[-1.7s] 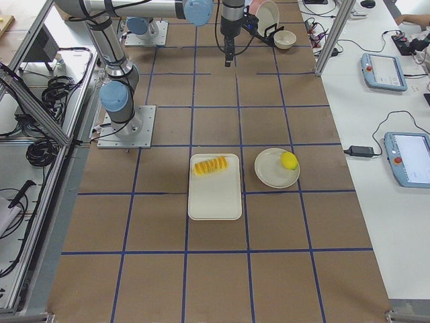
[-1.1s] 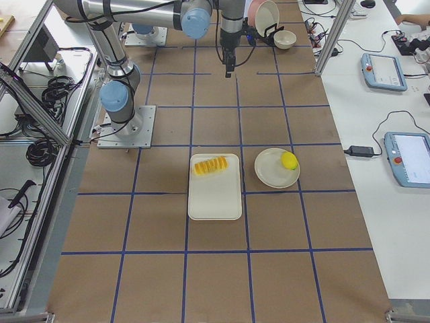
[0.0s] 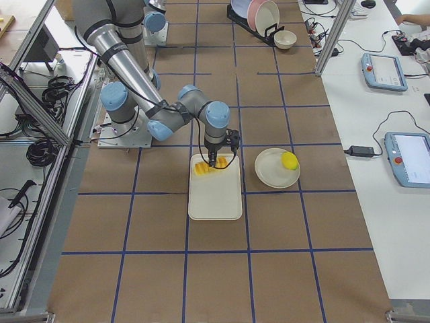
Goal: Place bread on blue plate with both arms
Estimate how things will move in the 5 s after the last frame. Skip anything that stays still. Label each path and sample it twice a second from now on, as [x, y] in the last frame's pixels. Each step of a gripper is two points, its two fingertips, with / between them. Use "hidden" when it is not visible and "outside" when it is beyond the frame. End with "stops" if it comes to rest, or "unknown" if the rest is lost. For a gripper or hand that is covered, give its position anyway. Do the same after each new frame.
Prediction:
ridged yellow bread: [210, 166] [210, 166] [210, 166] [211, 165] [215, 155] [225, 123] [226, 89] [219, 60] [219, 58] [220, 61] [221, 63]
blue plate: [242, 5] [242, 5] [242, 5] [242, 5] [242, 5] [242, 5] [242, 5] [242, 5] [242, 19] [243, 34] [243, 50]
left gripper: [212, 168]/[212, 162] [214, 171]/[214, 165] [216, 174]/[215, 168] [217, 170]/[216, 164] [222, 158]/[221, 152] [231, 124]/[230, 119] [231, 90]/[231, 85] [224, 61]/[224, 56] [224, 59]/[224, 54] [224, 61]/[224, 57] [225, 63]/[225, 59]

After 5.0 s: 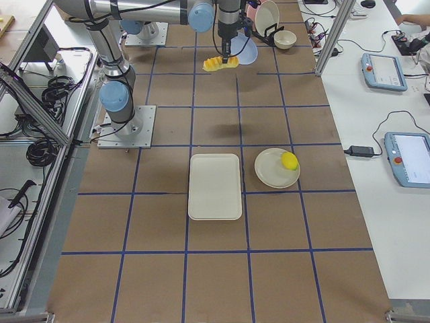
ridged yellow bread: [221, 63] [228, 64] [234, 65] [234, 64] [233, 65] [232, 69] [232, 73] stops
blue plate: [243, 50] [236, 61] [230, 72] stops
left gripper: [225, 63]/[225, 59] [231, 64]/[231, 60] [238, 65]/[238, 61] [237, 64]/[237, 61] [236, 65]/[236, 61] [235, 67]/[235, 63] [234, 69]/[234, 65] [246, 65]/[246, 61] [251, 61]/[250, 57] [235, 56]/[235, 53] [220, 52]/[220, 48]

